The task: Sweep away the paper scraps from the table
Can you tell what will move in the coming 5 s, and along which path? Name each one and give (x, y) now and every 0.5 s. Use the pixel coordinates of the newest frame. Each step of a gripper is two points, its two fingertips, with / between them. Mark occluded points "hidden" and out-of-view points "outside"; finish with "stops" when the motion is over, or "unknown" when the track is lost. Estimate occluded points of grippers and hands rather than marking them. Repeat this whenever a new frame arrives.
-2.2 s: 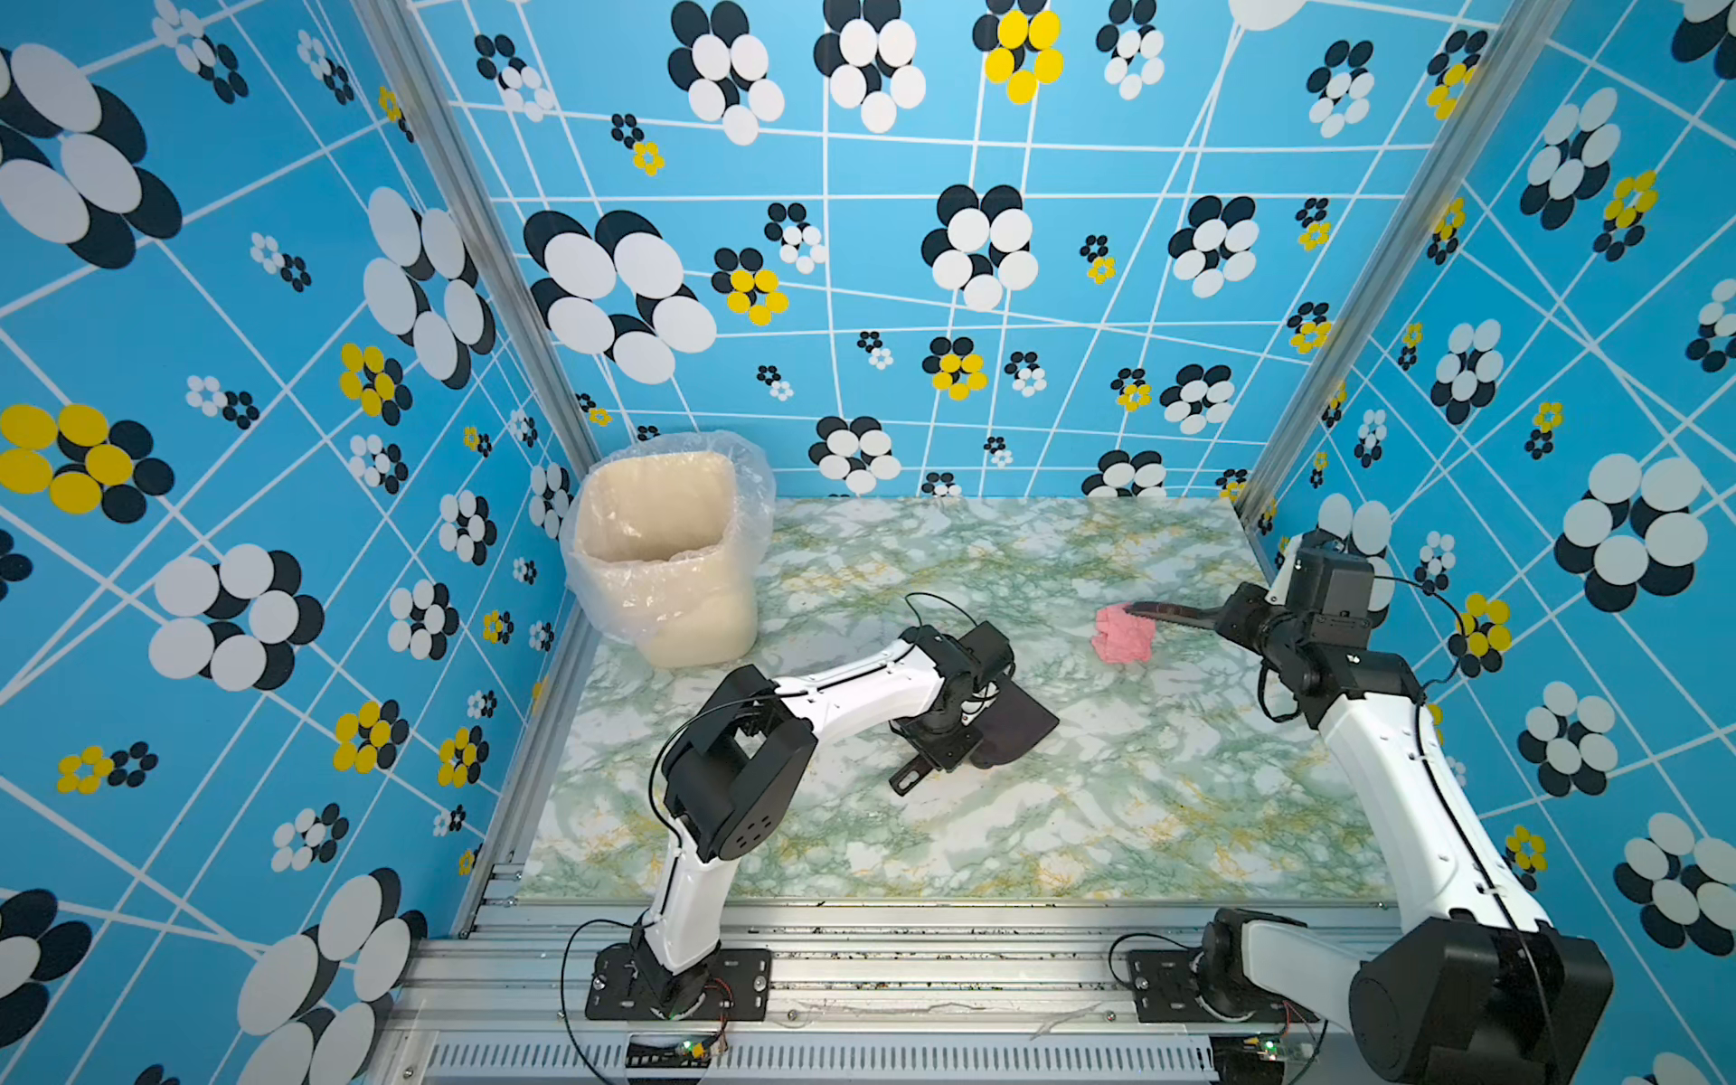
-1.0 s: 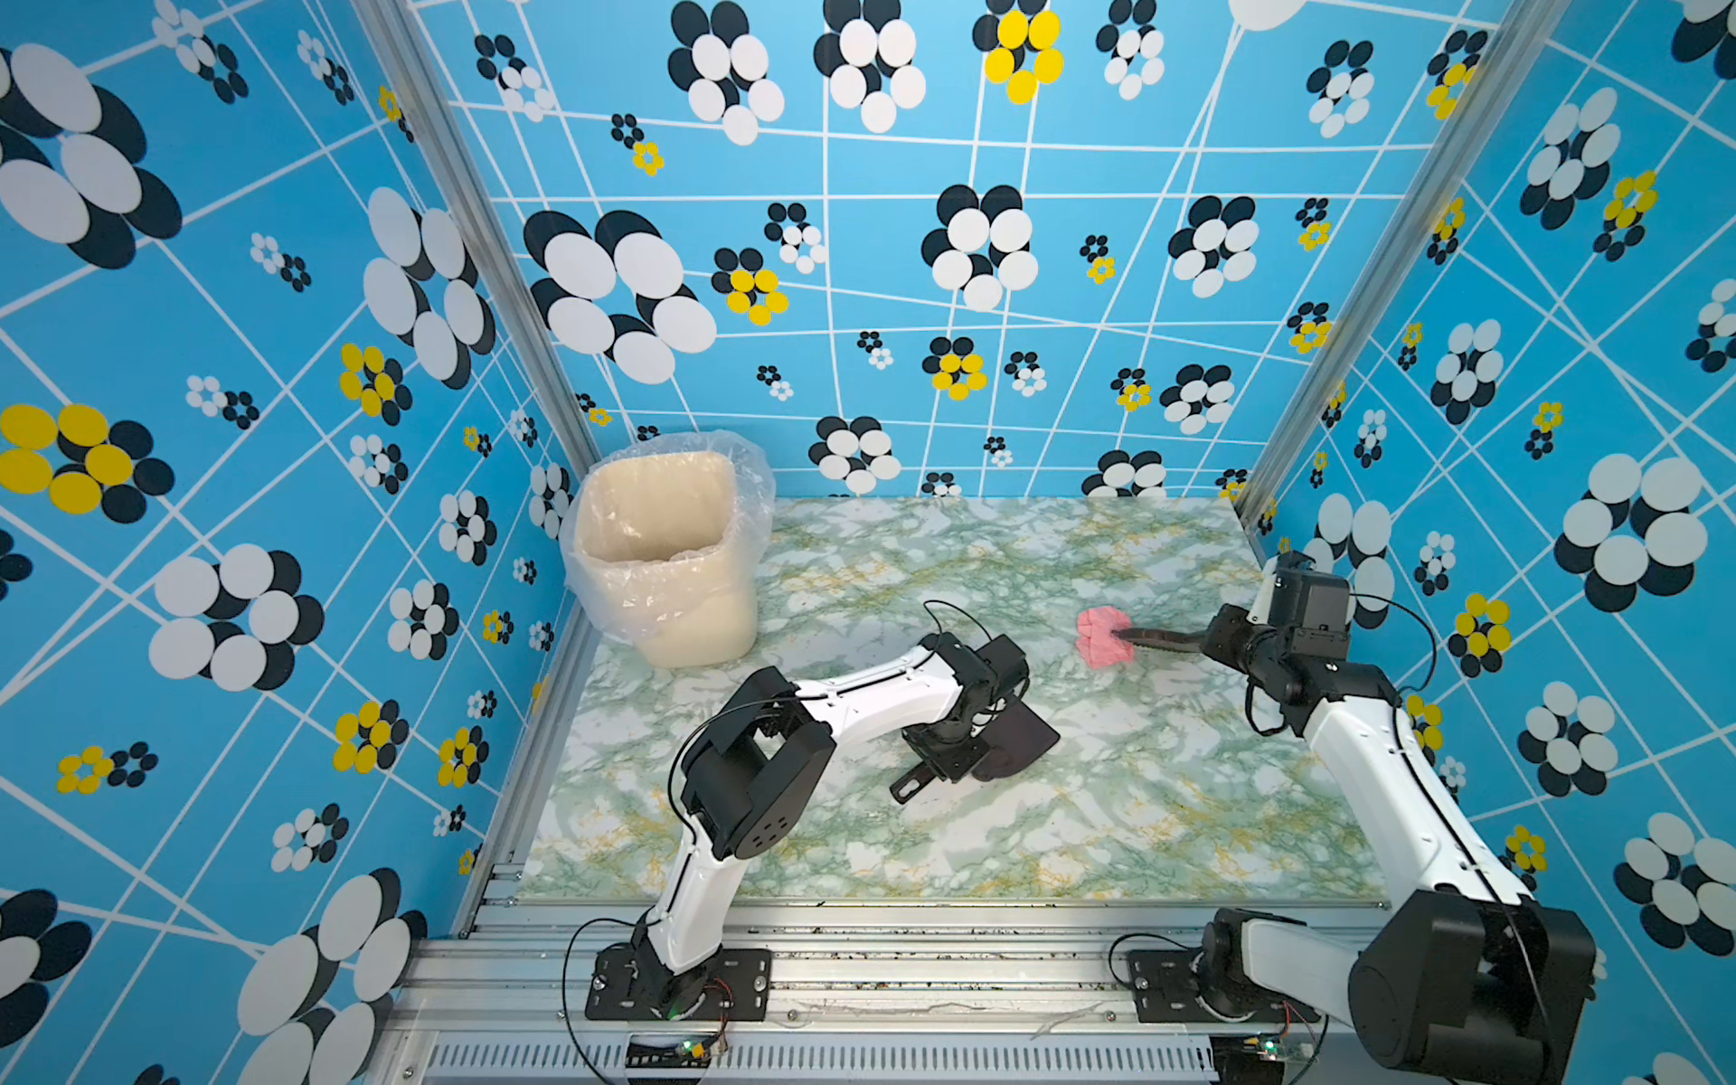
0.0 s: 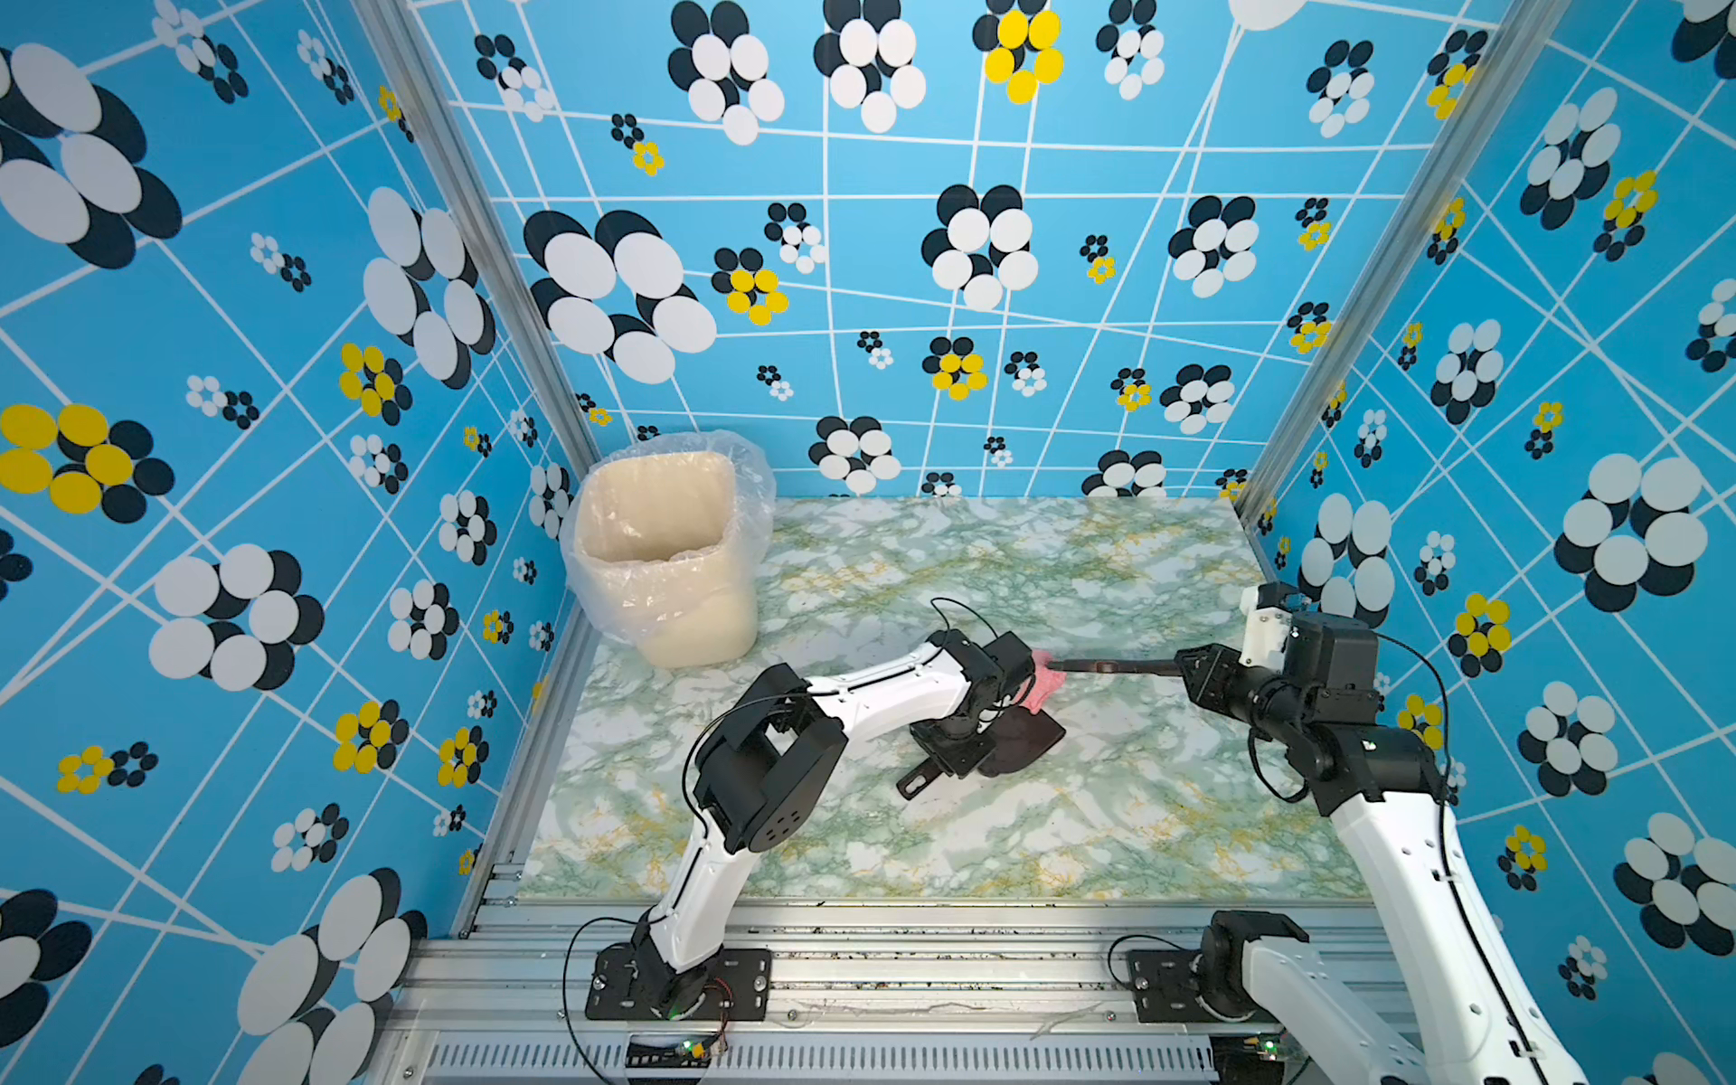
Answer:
pink crumpled paper: (1036, 681) (1036, 681) (1036, 681) (1025, 694) (1013, 718) (1011, 725) (1004, 691) (959, 626) (907, 557) (828, 498) (733, 462)
dark dustpan: (998, 741) (998, 741) (998, 741) (998, 741) (997, 741) (999, 736) (993, 698) (949, 631) (899, 562) (828, 501) (750, 460)
dark hand brush: (1120, 665) (1152, 631) (1147, 627) (1114, 650) (1098, 674) (1133, 674) (1172, 667) (1170, 670) (1161, 673) stops
left gripper: (938, 757)/(952, 770) (938, 757)/(952, 770) (938, 757)/(952, 770) (938, 757)/(952, 770) (937, 757)/(950, 770) (937, 757)/(951, 770) (926, 730)/(942, 744) (887, 676)/(904, 688) (843, 620)/(861, 629) (793, 566)/(806, 578) (746, 522)/(751, 538)
right gripper: (1177, 659)/(1177, 673) (1191, 630)/(1188, 643) (1185, 624)/(1183, 637) (1156, 639)/(1157, 653) (1150, 662)/(1151, 675) (1180, 669)/(1179, 683) (1213, 671)/(1210, 685) (1211, 674)/(1208, 687) (1202, 675)/(1199, 688) stops

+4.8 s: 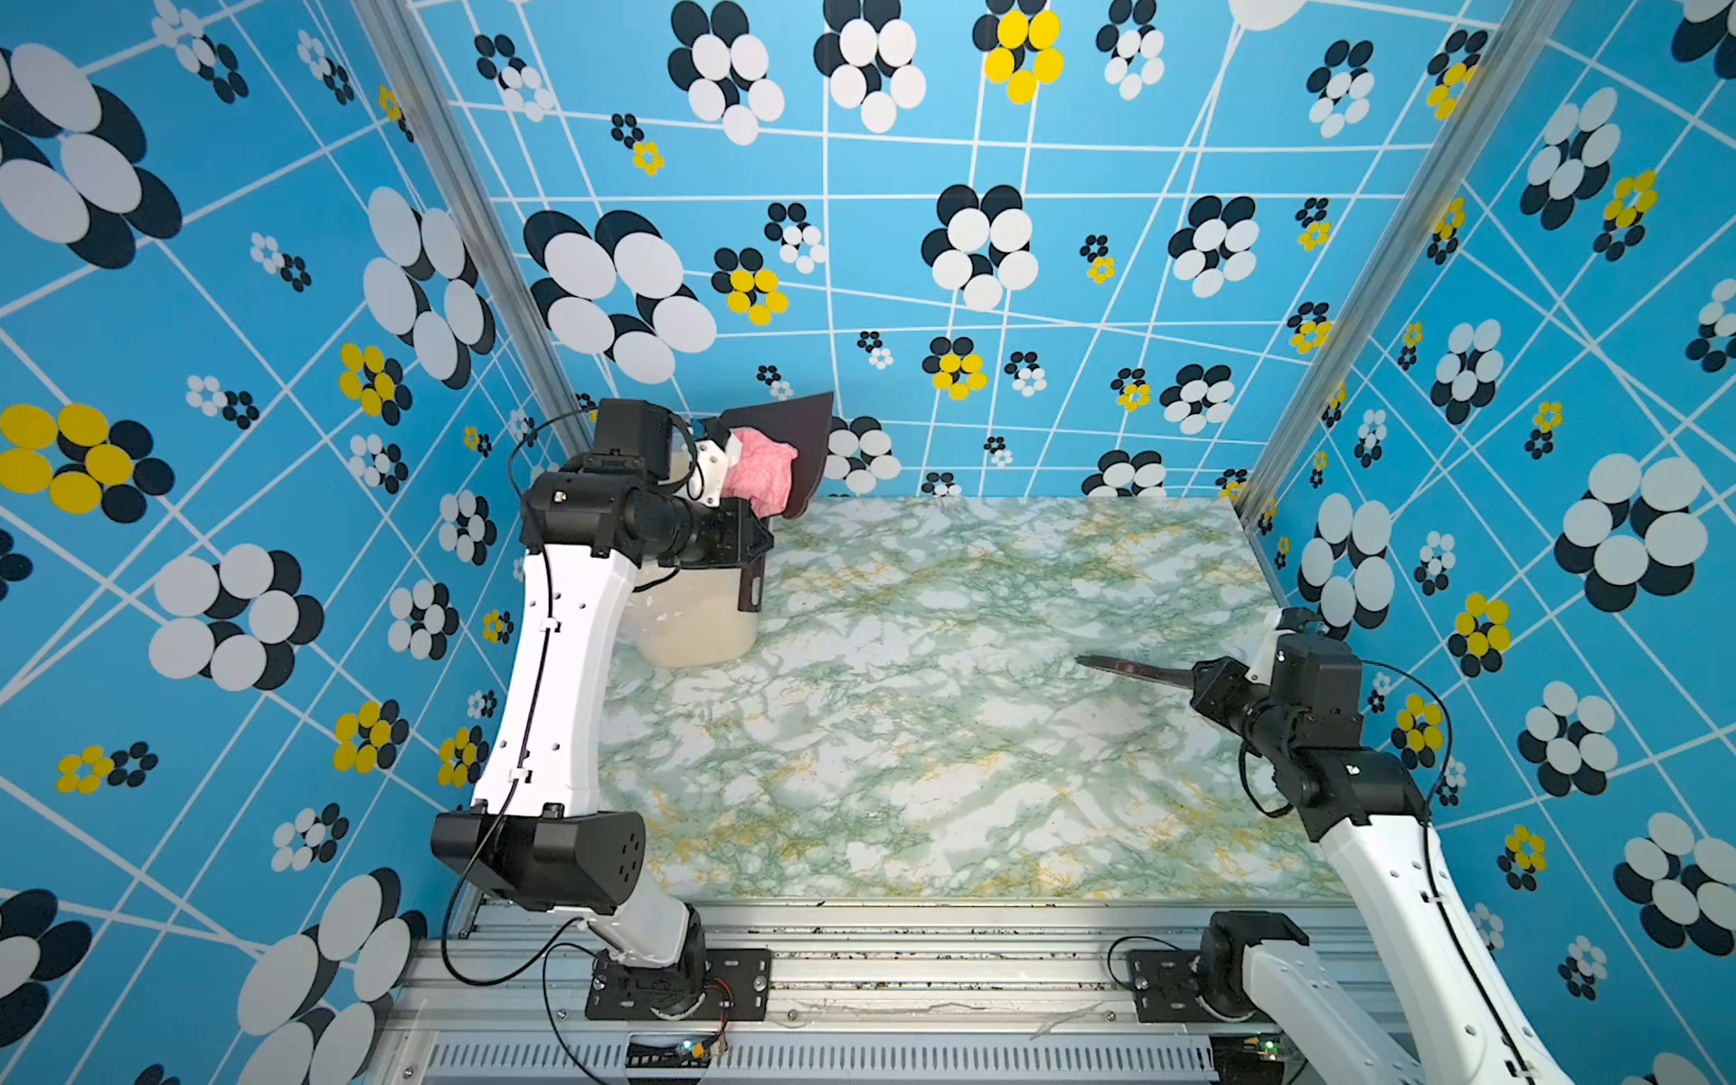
pink crumpled paper: (757, 472) (697, 448) (686, 469) hidden hidden hidden hidden hidden hidden hidden hidden
dark dustpan: (768, 472) (724, 442) (716, 448) (703, 426) (807, 456) (915, 532) (941, 574) (955, 611) (962, 642) (967, 654) (967, 663)
dark hand brush: (1150, 673) (1147, 673) (1147, 673) (1147, 673) (1132, 621) (1126, 560) (1133, 499) (1104, 553) (1088, 603) (1083, 635) (1077, 656)
left gripper: (757, 537)/(762, 553) (730, 499)/(735, 515) (724, 496)/(730, 510) (716, 480)/(721, 494) (805, 521)/(811, 535) (872, 593)/(890, 602) (890, 626)/(906, 637) (903, 651)/(919, 660) (913, 676)/(929, 684) (918, 684)/(934, 694) (920, 692)/(936, 702)
right gripper: (1191, 673)/(1188, 686) (1191, 673)/(1188, 686) (1191, 673)/(1188, 686) (1191, 673)/(1188, 686) (1189, 628)/(1183, 642) (1197, 575)/(1189, 589) (1216, 520)/(1208, 536) (1177, 568)/(1171, 584) (1158, 617)/(1153, 631) (1150, 641)/(1147, 656) (1142, 654)/(1139, 670)

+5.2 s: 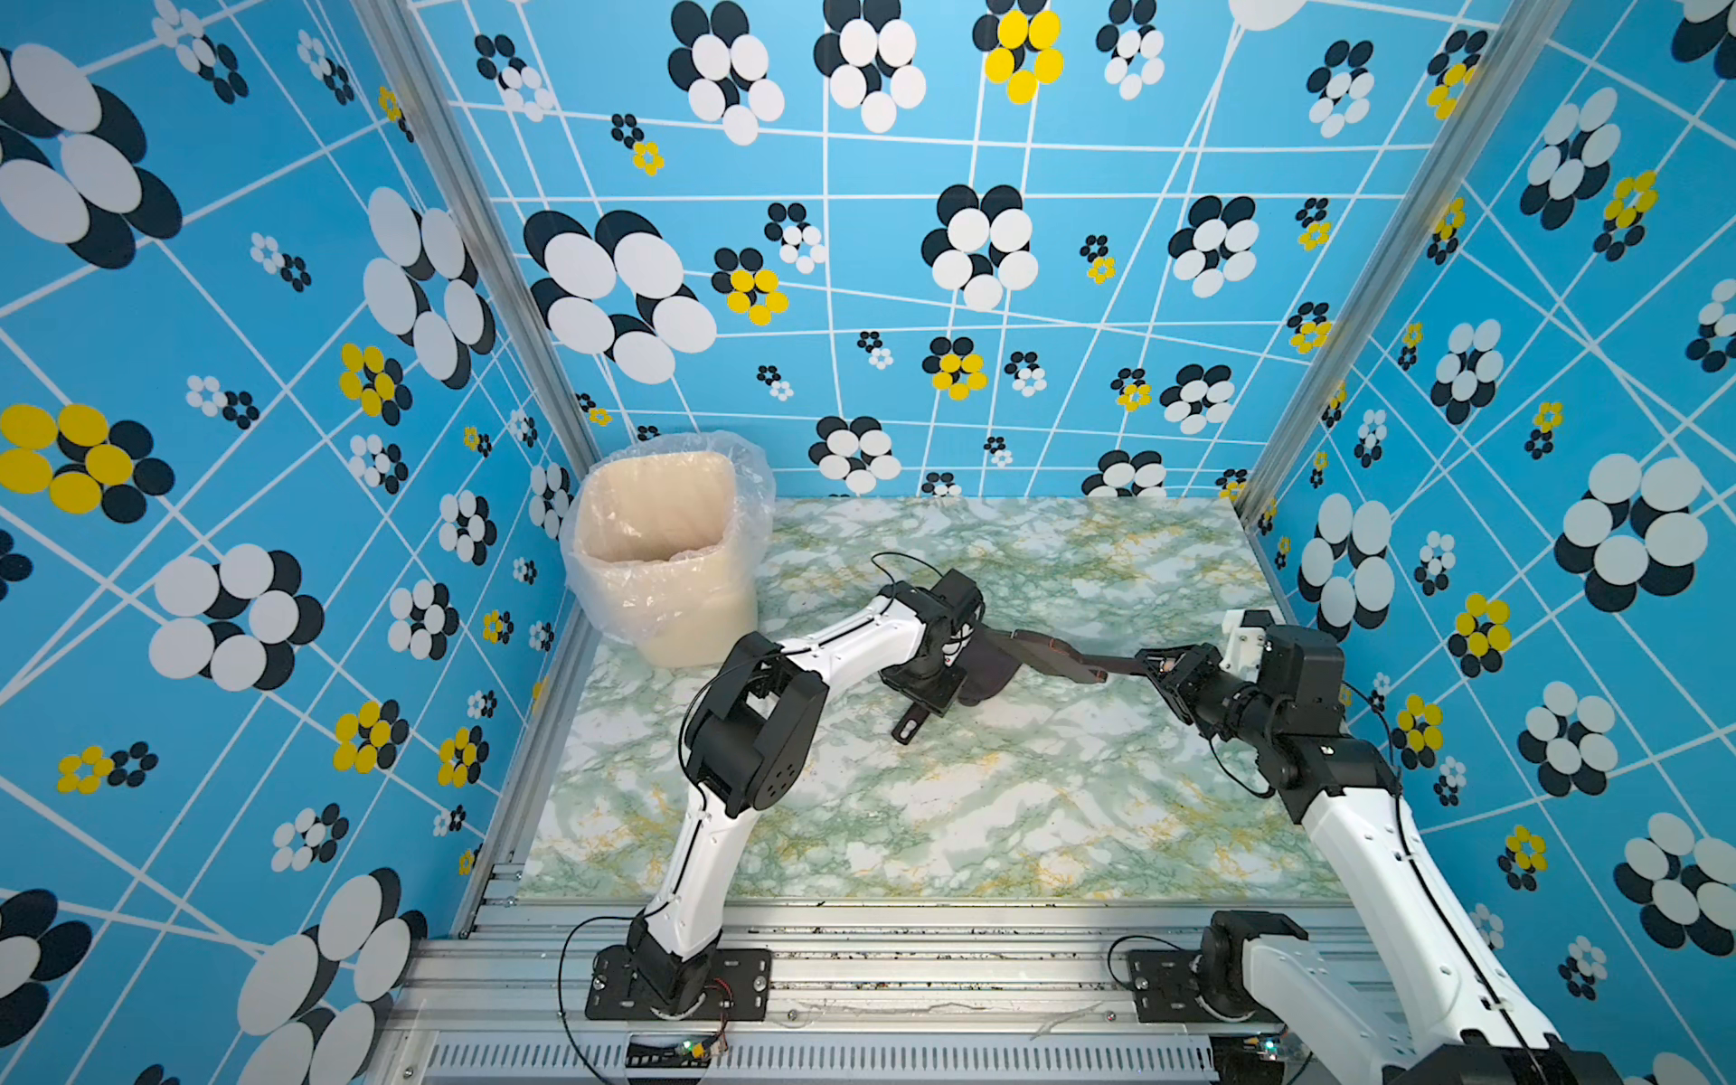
dark hand brush: (1074, 662) (1058, 643) (1038, 628) (986, 642) (935, 656) (898, 670) (865, 700) (855, 713) stops
left gripper: (920, 694)/(936, 705) (906, 699)/(926, 713) (893, 701)/(913, 719) (879, 691)/(885, 724) (864, 680)/(857, 728) (852, 679)/(839, 730) (839, 688)/(826, 742) (836, 694)/(820, 748) (840, 700)/(822, 761) (842, 706)/(823, 774) (828, 712)/(813, 777)
right gripper: (1139, 656)/(1137, 673) (1131, 640)/(1128, 657) (1116, 627)/(1113, 644) (1060, 632)/(1059, 649) (1005, 638)/(1005, 654) (958, 643)/(958, 660) (934, 687)/(939, 704) (989, 636)/(992, 668) (1043, 649)/(1054, 684) (1092, 668)/(1111, 706) (1114, 678)/(1125, 725)

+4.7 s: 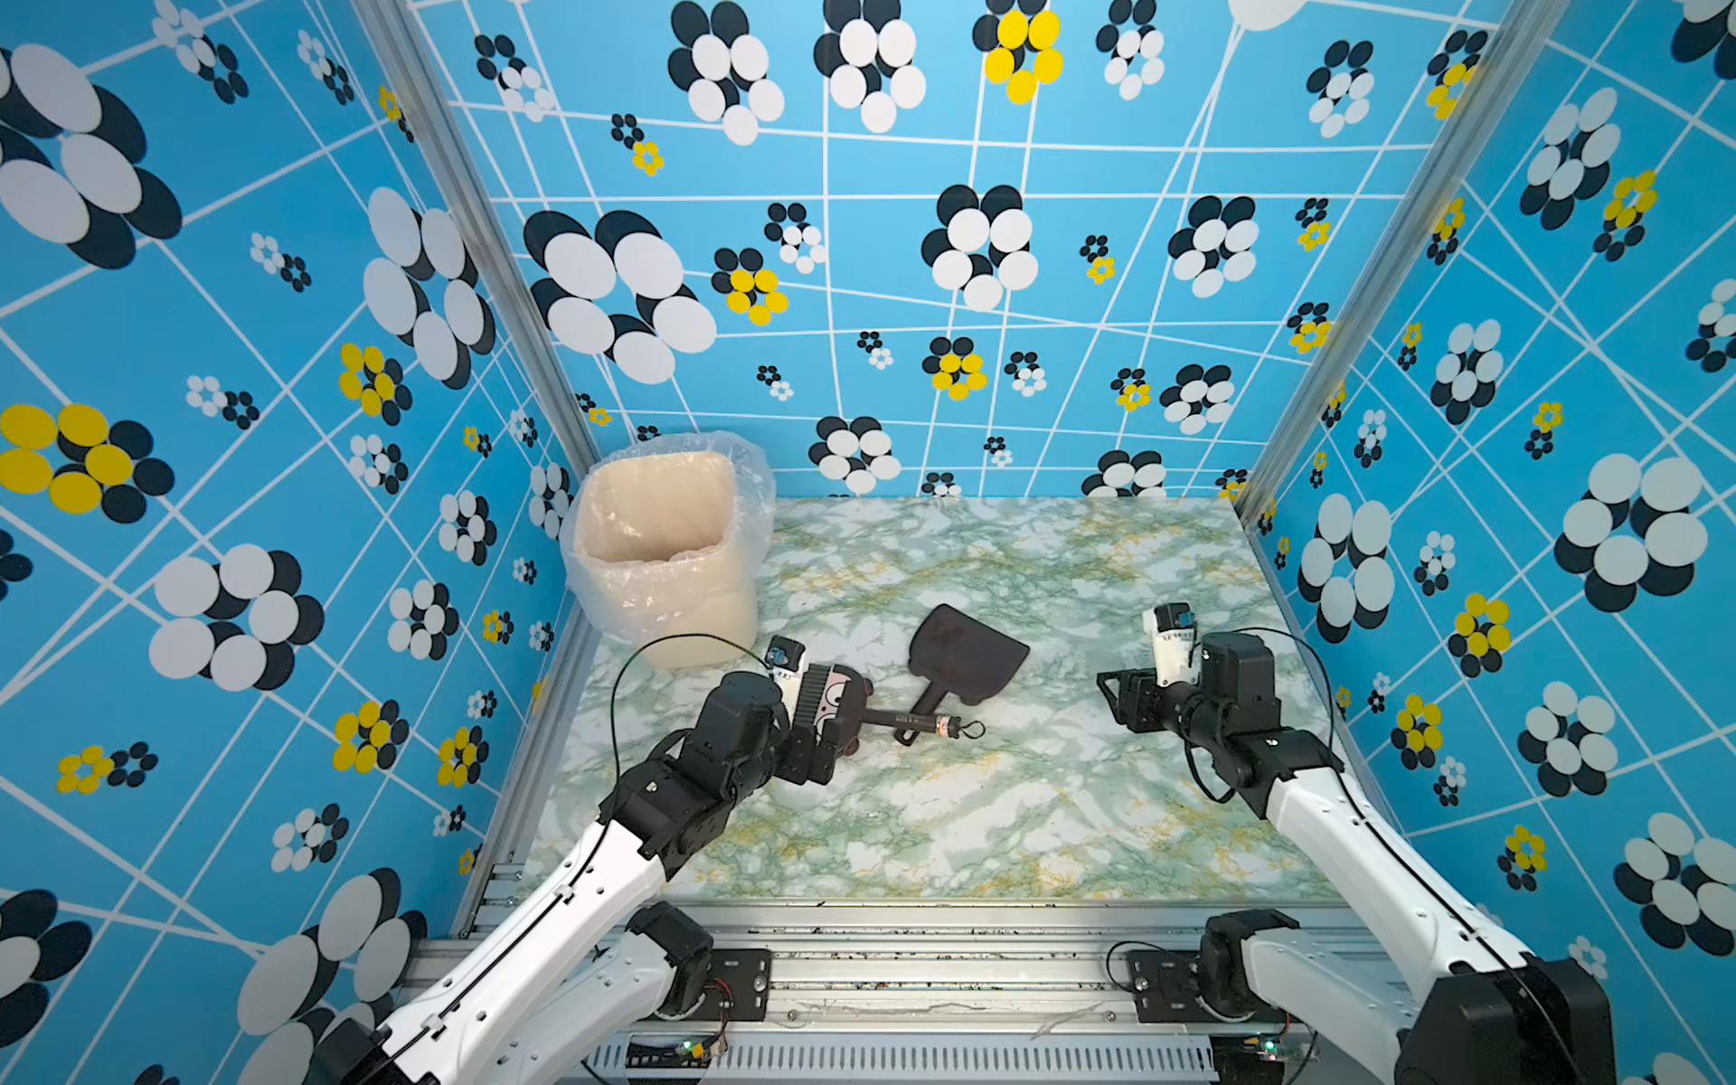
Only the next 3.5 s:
left gripper: (836, 711)/(819, 778) (822, 713)/(808, 776) (787, 716)/(776, 762) (762, 694)/(759, 749) (773, 681)/(768, 735) (776, 673)/(770, 727) (769, 661)/(765, 713) (765, 654)/(762, 705)
right gripper: (1099, 678)/(1115, 719) (1128, 678)/(1134, 730) (1131, 662)/(1131, 716) (1128, 656)/(1128, 711) stops

